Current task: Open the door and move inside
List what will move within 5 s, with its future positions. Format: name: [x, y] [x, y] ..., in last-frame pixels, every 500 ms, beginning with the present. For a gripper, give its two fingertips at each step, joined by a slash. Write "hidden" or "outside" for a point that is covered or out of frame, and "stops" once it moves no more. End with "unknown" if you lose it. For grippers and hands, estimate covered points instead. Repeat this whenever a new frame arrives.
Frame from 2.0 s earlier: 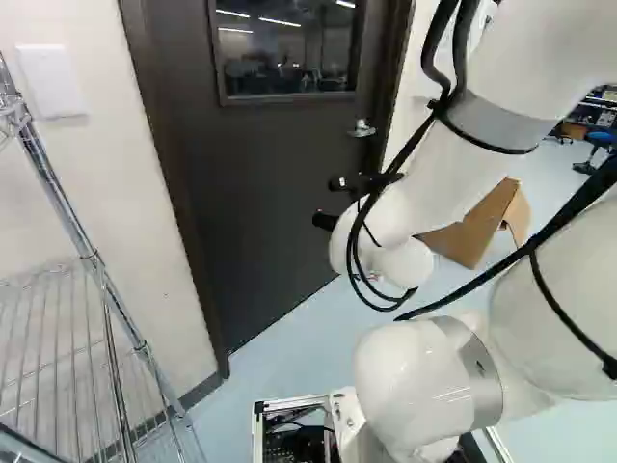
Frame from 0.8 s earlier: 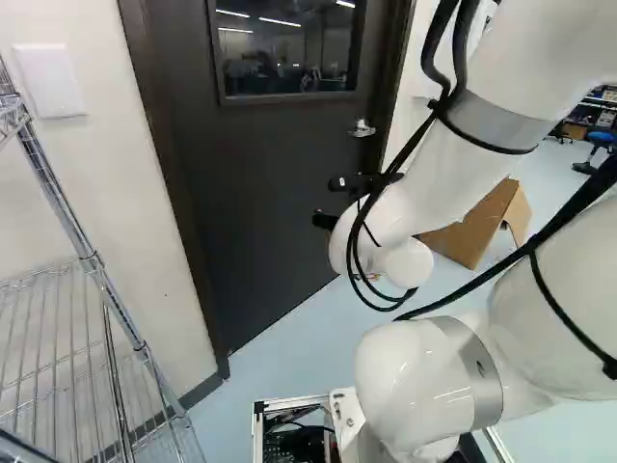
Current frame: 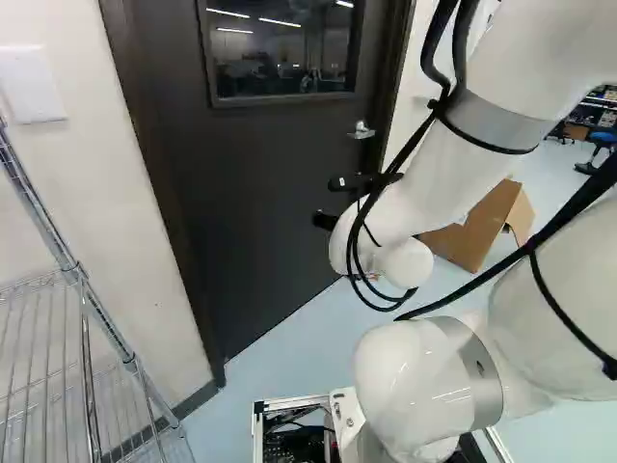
dark door with window: [264, 148] [252, 152] [236, 157] [220, 162] stops
robot's right gripper: [319, 210]/[361, 208] [319, 210]/[361, 208] [319, 210]/[361, 208] [319, 210]/[361, 208] [319, 210]/[361, 208] [319, 210]/[361, 208] [319, 210]/[361, 208] [318, 207]/[359, 205] [318, 202]/[358, 200] [320, 188]/[360, 187] [322, 175]/[363, 173]

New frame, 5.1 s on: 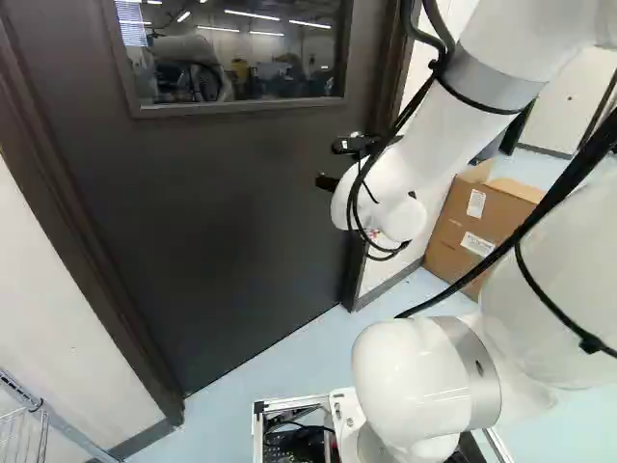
robot's right gripper: [322, 173]/[363, 171] [320, 161]/[360, 156] [318, 151]/[357, 142] [315, 142]/[352, 129] [317, 141]/[353, 126] [316, 143]/[350, 127] [313, 152]/[347, 136] [312, 163]/[345, 147] [311, 173]/[343, 158] [311, 182]/[342, 168] [310, 191]/[341, 178]

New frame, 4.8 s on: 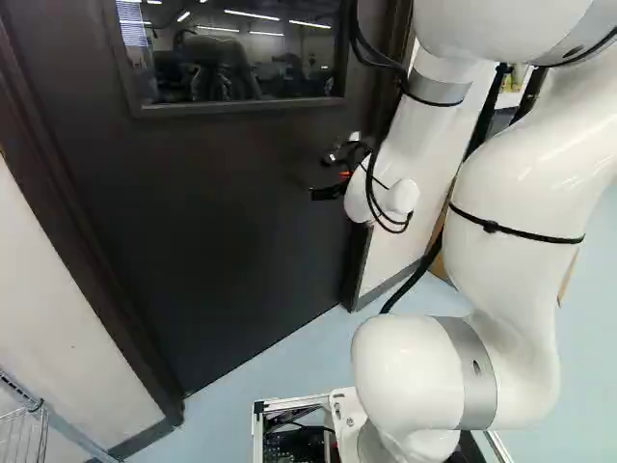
robot's right gripper: [311, 188]/[341, 174] [310, 193]/[340, 180] [317, 195]/[349, 182] [322, 187]/[354, 174] [322, 178]/[356, 163] [323, 171]/[357, 156] [323, 167]/[358, 151] [324, 156]/[360, 140] [323, 144]/[359, 127] [320, 140]/[355, 124] [319, 147]/[353, 130]

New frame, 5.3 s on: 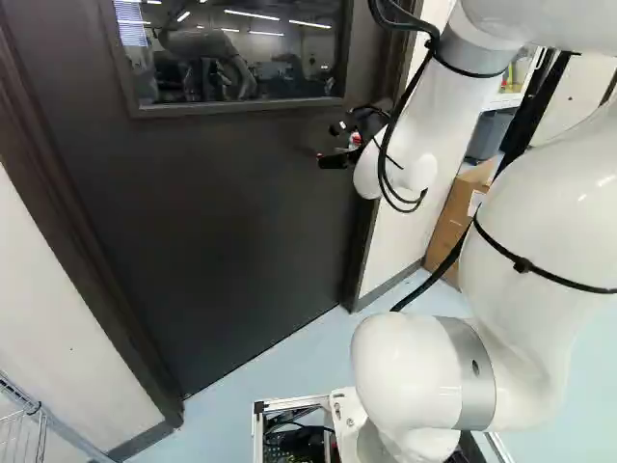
dark door with window: [219, 166] [219, 166] [218, 165] [217, 165] [213, 163] [208, 160] [202, 157] [197, 155] [192, 153] [188, 152] [185, 151]
robot's right gripper: [319, 153]/[352, 137] [318, 163]/[350, 148] [317, 172]/[349, 158] [312, 179]/[342, 166] [305, 179]/[332, 165] [294, 175]/[320, 161] [276, 172]/[300, 155] [261, 169]/[283, 150] [247, 167]/[267, 147] [239, 165]/[258, 144] [248, 163]/[268, 144]

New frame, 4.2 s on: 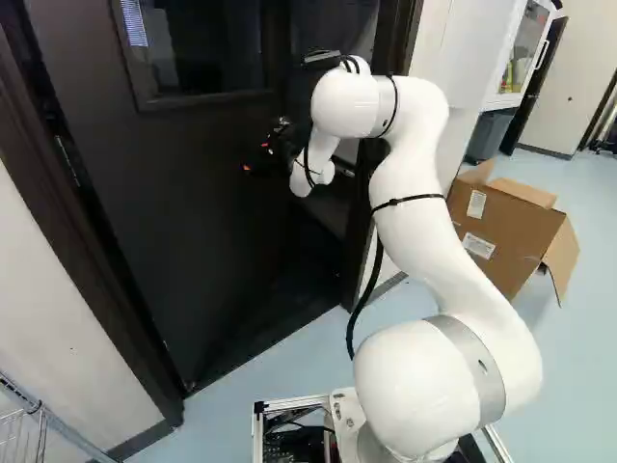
robot's right gripper: [242, 166]/[262, 145] [241, 165]/[260, 144] [254, 162]/[274, 143] [267, 161]/[289, 144] [277, 164]/[302, 148] [286, 168]/[313, 154] [293, 173]/[322, 161] [302, 179]/[334, 169] [311, 185]/[345, 178] [321, 191]/[358, 187] [330, 196]/[370, 196]

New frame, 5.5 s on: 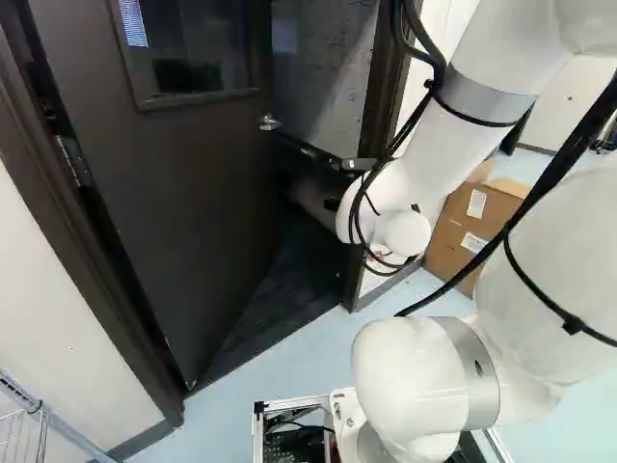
dark door with window: [182, 150] [185, 150] [191, 152] [197, 154] [206, 159] [217, 165] [230, 168] [244, 171] [255, 174] stops

